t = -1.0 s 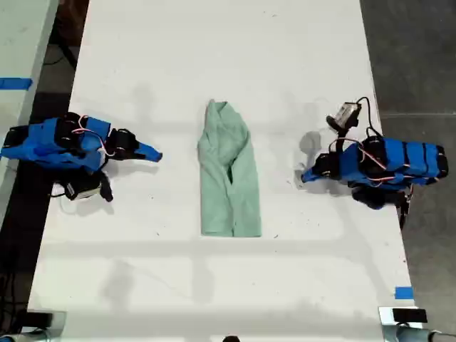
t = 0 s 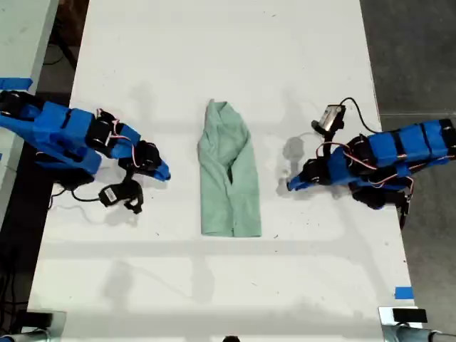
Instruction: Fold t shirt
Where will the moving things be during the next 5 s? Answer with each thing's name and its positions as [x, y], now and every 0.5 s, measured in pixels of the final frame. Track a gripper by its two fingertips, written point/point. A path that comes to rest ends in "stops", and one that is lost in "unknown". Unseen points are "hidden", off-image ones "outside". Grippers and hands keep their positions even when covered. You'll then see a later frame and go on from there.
green t-shirt: [229, 173] [229, 173] [229, 173] [229, 174] [228, 158] [228, 130] [231, 125] stops
robot's left gripper: [170, 179]/[170, 179] [199, 219]/[202, 219] [207, 225]/[215, 226] [210, 225]/[210, 225] [211, 198]/[211, 198] [204, 114]/[204, 114] [194, 95]/[207, 87] [159, 86]/[160, 86] [147, 179]/[147, 179] [154, 175]/[160, 170] [155, 170]/[161, 166]
robot's right gripper: [293, 187]/[297, 188] [268, 209]/[276, 208] [257, 215]/[267, 213] [255, 215]/[257, 215] [245, 195]/[247, 195] [248, 124]/[250, 124] [265, 96]/[285, 108] [304, 112]/[306, 113] [299, 184]/[299, 184] [304, 188]/[304, 188] [303, 186]/[304, 186]

